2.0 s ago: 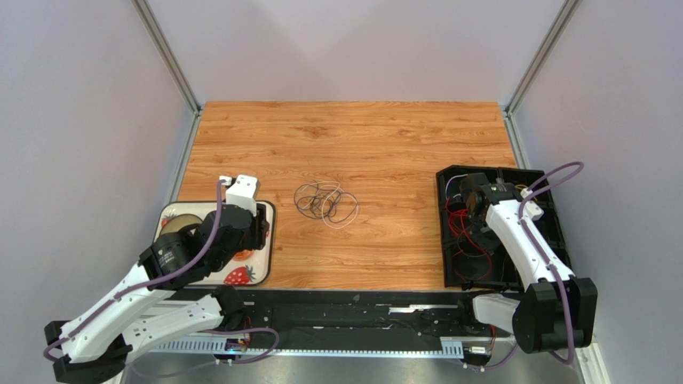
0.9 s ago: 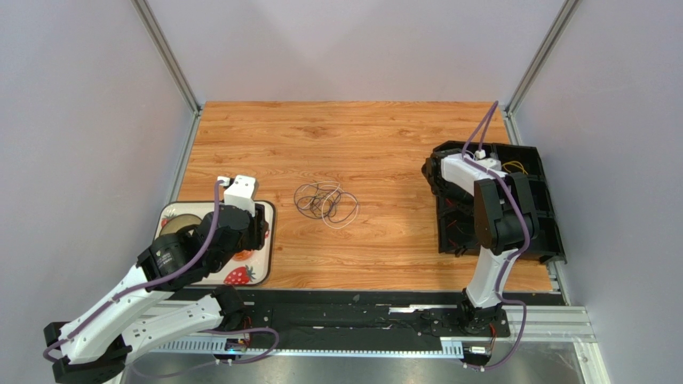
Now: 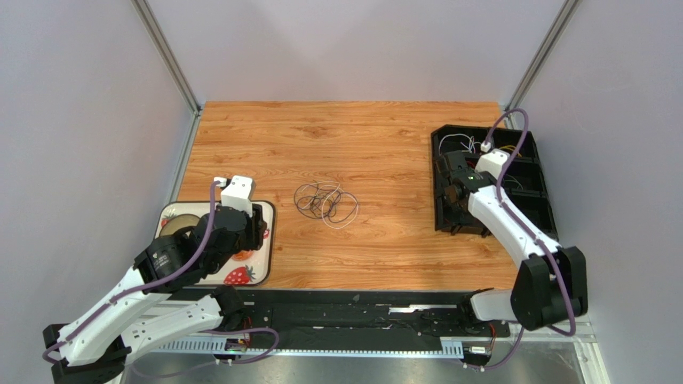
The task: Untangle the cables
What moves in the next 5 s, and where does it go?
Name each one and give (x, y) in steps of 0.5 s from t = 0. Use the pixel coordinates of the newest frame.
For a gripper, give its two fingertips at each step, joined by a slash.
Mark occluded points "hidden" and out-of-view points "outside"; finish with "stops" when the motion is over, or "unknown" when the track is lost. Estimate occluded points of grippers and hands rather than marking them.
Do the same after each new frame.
robot's left gripper: (252, 221)/(266, 224) (250, 221)/(264, 224) (250, 221)/(264, 223) (250, 221)/(264, 224) (250, 221)/(264, 224) (250, 221)/(264, 223) (250, 220)/(264, 223) (250, 220)/(264, 222) (251, 220)/(266, 223) (275, 216)/(295, 221) (308, 204)/(325, 208)
robot's right gripper: (488, 203)/(488, 203) (499, 202)/(499, 202) (485, 214)/(485, 214) (478, 211)/(495, 222) (476, 189)/(494, 201) (471, 179)/(491, 192) (480, 180)/(480, 180) (480, 165)/(480, 165) (464, 175)/(473, 180) (396, 190)/(418, 194) (365, 201)/(383, 203)

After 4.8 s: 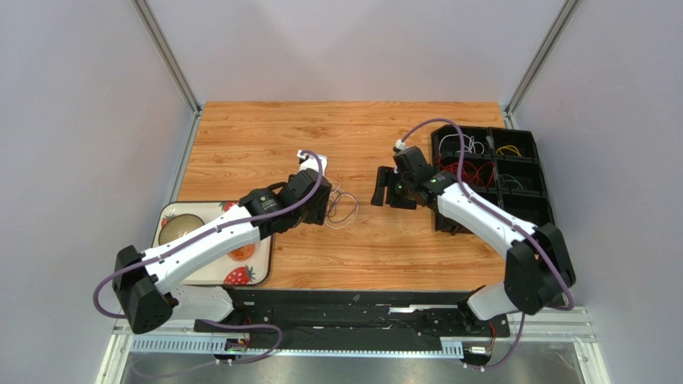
blue cable: (324, 202) (324, 202) (324, 202) (324, 201) (328, 195) (337, 188) (354, 169) (373, 150) (362, 149) (361, 148) (376, 142)
white cable: (336, 206) (336, 206) (336, 206) (336, 206) (339, 205) (346, 208) (362, 210) (374, 212) (373, 216) (371, 217) (377, 212)
dark brown cable: (318, 199) (318, 199) (318, 199) (318, 199) (325, 199) (334, 204) (354, 200) (372, 198) (365, 197) (367, 191) (378, 189)
robot's left gripper: (303, 206)/(320, 210) (301, 206)/(317, 209) (268, 215)/(285, 217) (260, 218)/(277, 220) (286, 214)/(303, 215) (318, 207)/(334, 208) (333, 208)/(348, 209) (340, 214)/(352, 215) (323, 214)/(339, 215) (320, 225)/(335, 230) (345, 225)/(360, 230)
robot's right gripper: (373, 202)/(392, 205) (351, 195)/(367, 197) (348, 197)/(359, 198) (349, 198)/(350, 198) (343, 186)/(343, 186) (347, 163)/(347, 163) (359, 128)/(359, 128) (382, 91)/(382, 91) (390, 74)/(390, 74) (389, 81)/(389, 81) (396, 90)/(396, 90)

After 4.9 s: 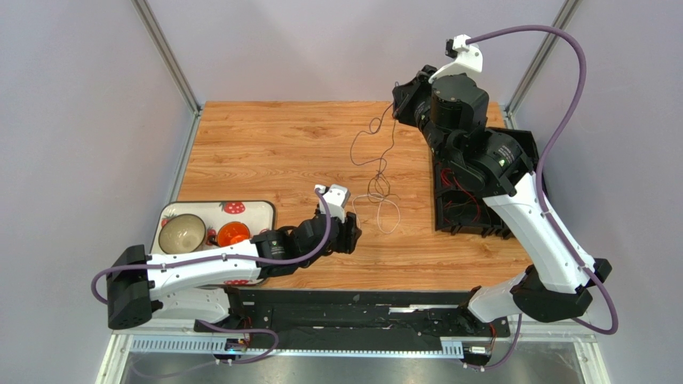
blue cable: (377, 142) (374, 143) (381, 143) (383, 145) (383, 145) (386, 144) (399, 136) (435, 115) (503, 110) (517, 123) (505, 130)
dark brown cable: (378, 189) (378, 193) (381, 193) (381, 193) (381, 194) (384, 197) (373, 208) (366, 216) (359, 218) (354, 220) (340, 208)
robot's left gripper: (345, 225)/(360, 230) (367, 205)/(384, 211) (370, 201)/(372, 201) (359, 208)/(376, 212) (367, 206)/(385, 211) (390, 197)/(391, 198) (371, 210)/(371, 210) (352, 227)/(352, 227) (344, 227)/(344, 227) (345, 227)/(345, 227) (342, 201)/(342, 201)
robot's right gripper: (396, 90)/(396, 90) (394, 93)/(394, 93) (411, 92)/(411, 92) (412, 93)/(412, 93) (411, 93)/(411, 93) (418, 93)/(418, 93) (437, 81)/(437, 81) (503, 32)/(503, 32) outside (602, 25)/(602, 25) (599, 18)/(599, 18)

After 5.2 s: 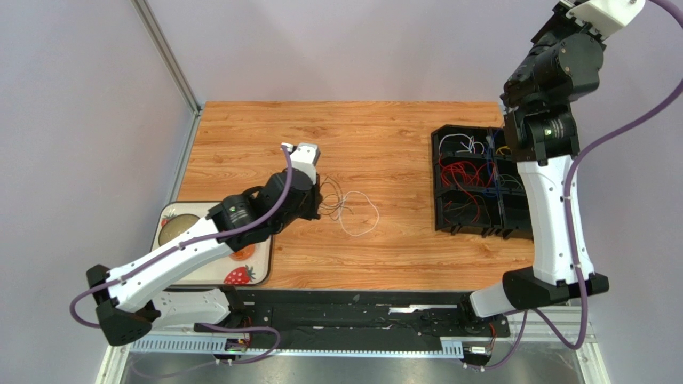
blue cable: (499, 131) (516, 125) (513, 132) (510, 140) (512, 148) (516, 162) (518, 171) stops
white cable: (356, 212) (317, 225) stops
dark brown cable: (331, 198) (291, 219) (283, 223) stops
robot's left gripper: (321, 197)/(321, 197) (279, 220)/(279, 220) (270, 226)/(270, 226) stops
robot's right gripper: (588, 11)/(588, 11) (624, 1)/(624, 1) (597, 12)/(597, 12) (583, 46)/(583, 46) (603, 61)/(603, 61) (594, 104)/(594, 104) (594, 123)/(594, 123) (566, 128)/(566, 128) (550, 143)/(550, 143) (544, 152)/(544, 152) (532, 159)/(532, 159)

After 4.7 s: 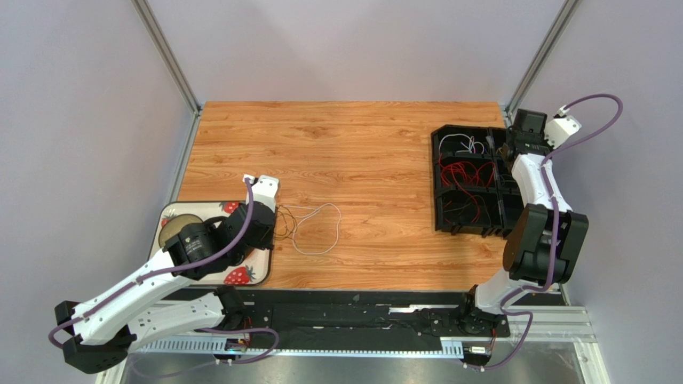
white cable: (314, 226) (314, 226) (314, 226) (314, 226) (314, 226) (314, 226) (314, 226) (316, 227) (318, 202) (344, 109) (442, 42)
dark brown cable: (283, 223) (283, 223) (283, 223) (281, 222) (278, 221) (276, 221) (276, 221) (277, 221) (280, 214) (288, 192) (273, 210)
robot's left gripper: (271, 225)/(271, 225) (270, 225)/(270, 225) (269, 225)/(269, 225) (267, 225)/(267, 225) (264, 224)/(264, 224) (263, 224)/(263, 224) (262, 224)/(262, 224) stops
robot's right gripper: (535, 158)/(535, 158) (523, 164)/(523, 164) (513, 148)/(530, 166) (505, 127)/(522, 143) (391, 157)/(408, 162) (325, 198)/(341, 204) (300, 208)/(317, 214) (302, 213)/(309, 216) (306, 203)/(306, 203) (367, 68)/(367, 68) outside

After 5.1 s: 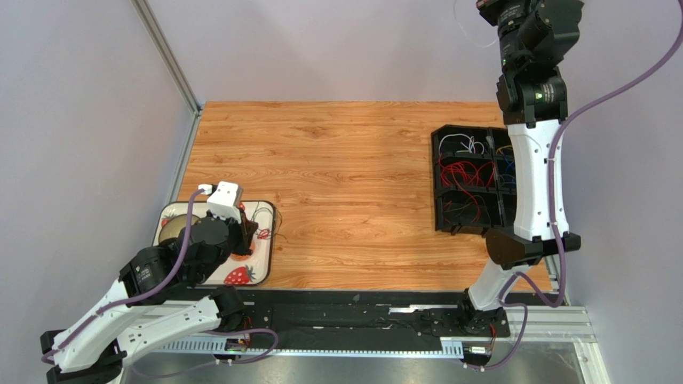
white cable: (474, 29) (459, 92) (534, 75) (528, 104) (511, 76) (488, 66) (485, 82) (475, 100) (467, 120) (462, 132) (462, 132)
robot's right gripper: outside (523, 1)/(523, 1) (559, 49)/(559, 49) (564, 62)/(564, 62) (538, 34)/(538, 34) (514, 24)/(514, 24) (505, 37)/(505, 37) (495, 54)/(495, 54) (487, 90)/(487, 90) (479, 118)/(479, 118) (477, 124)/(477, 124)

